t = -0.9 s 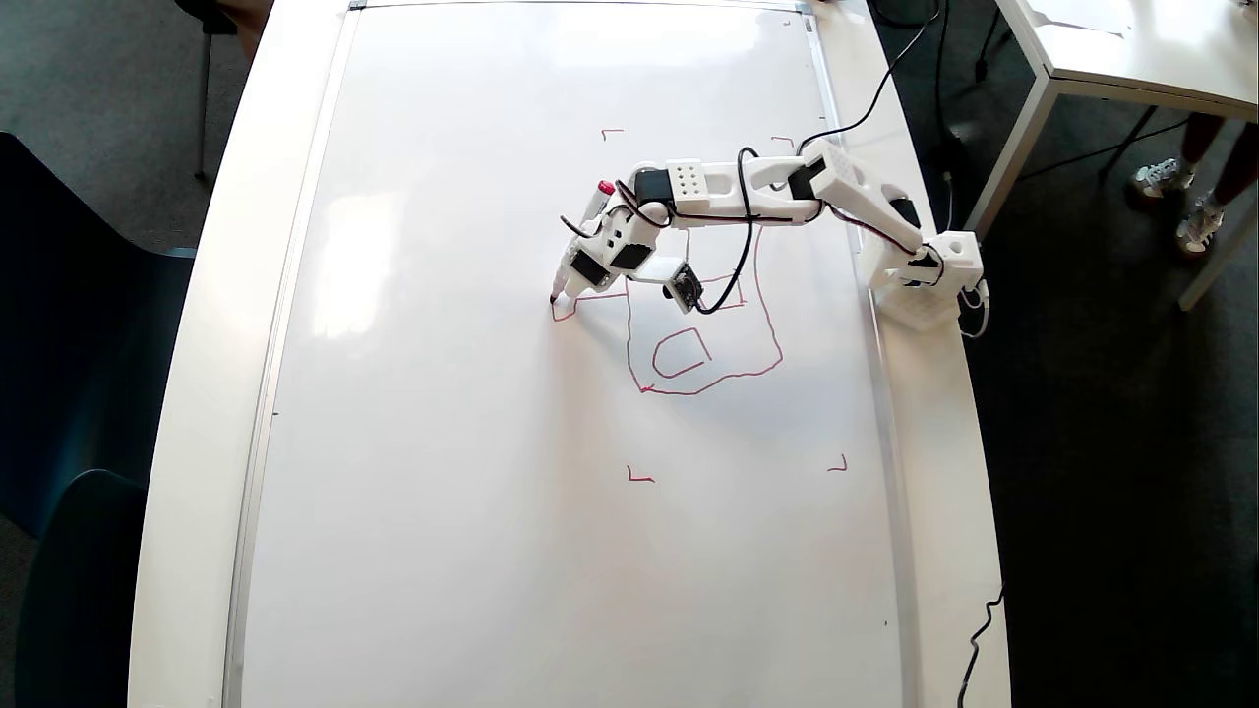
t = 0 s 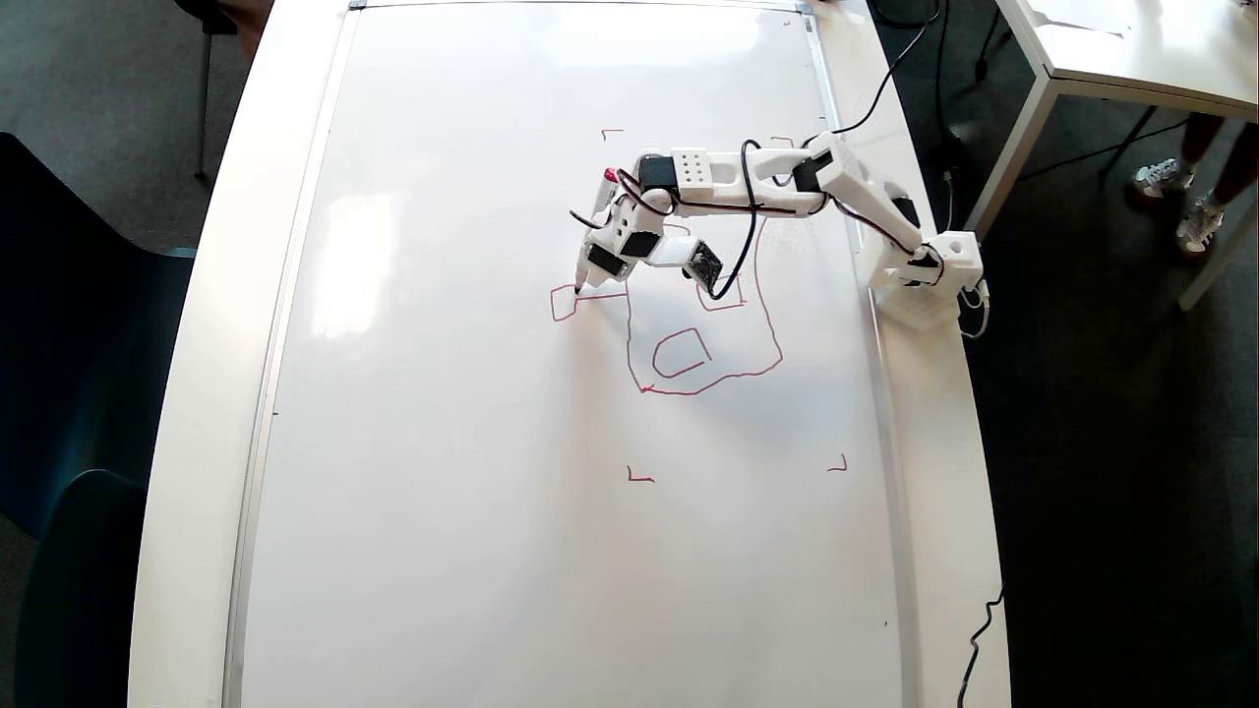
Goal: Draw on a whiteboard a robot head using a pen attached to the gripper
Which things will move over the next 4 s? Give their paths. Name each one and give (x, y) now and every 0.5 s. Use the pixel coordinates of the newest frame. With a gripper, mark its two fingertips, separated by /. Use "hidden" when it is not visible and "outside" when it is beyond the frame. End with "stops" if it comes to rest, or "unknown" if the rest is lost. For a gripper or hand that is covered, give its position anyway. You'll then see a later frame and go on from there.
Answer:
red whiteboard marker: (594, 230) (598, 238) (602, 143) (663, 107) (755, 81) (829, 67) (915, 73) (945, 79) (960, 84)
gripper: (604, 293)/(604, 293) (604, 296)/(604, 296) (560, 199)/(560, 199) (607, 144)/(607, 144) (709, 79)/(709, 79) (824, 34)/(824, 34) (943, 52)/(943, 52) (1017, 81)/(1017, 81) (1017, 81)/(1017, 81)

